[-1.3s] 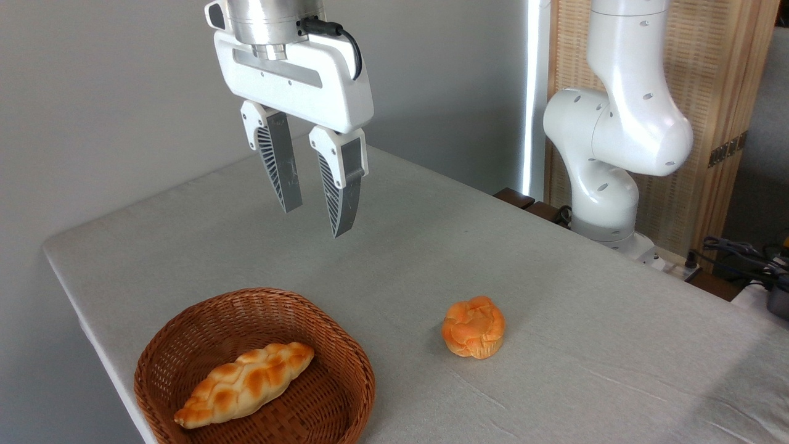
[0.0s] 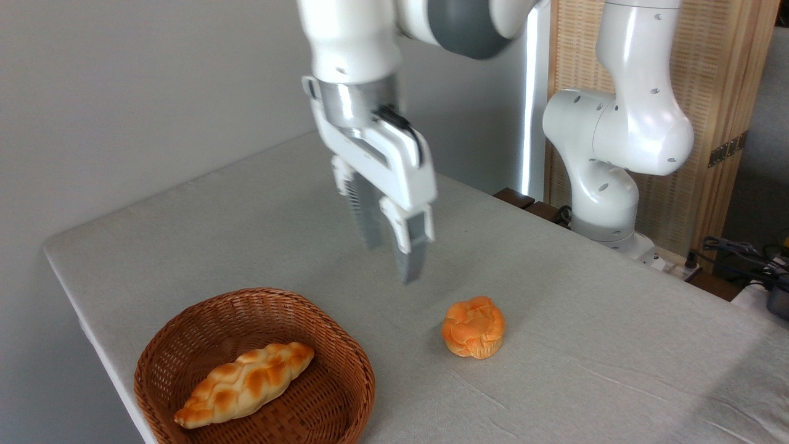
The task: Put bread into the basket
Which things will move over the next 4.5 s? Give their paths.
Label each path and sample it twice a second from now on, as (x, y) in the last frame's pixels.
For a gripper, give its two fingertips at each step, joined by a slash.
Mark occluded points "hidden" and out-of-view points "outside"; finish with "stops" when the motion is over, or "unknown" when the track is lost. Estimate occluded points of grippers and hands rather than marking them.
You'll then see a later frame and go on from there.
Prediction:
round orange bread bun: (473, 328) (473, 328) (473, 328) (470, 326) (416, 282) (289, 295) (214, 323) (210, 333) stops
robot gripper: (375, 248)/(409, 282) (423, 282)/(451, 316) (461, 311)/(483, 342) (461, 317)/(478, 339) (410, 271)/(423, 284) (285, 287)/(295, 295) (208, 316)/(218, 326) (200, 313)/(221, 341) (228, 286)/(262, 323) (280, 250)/(322, 283)

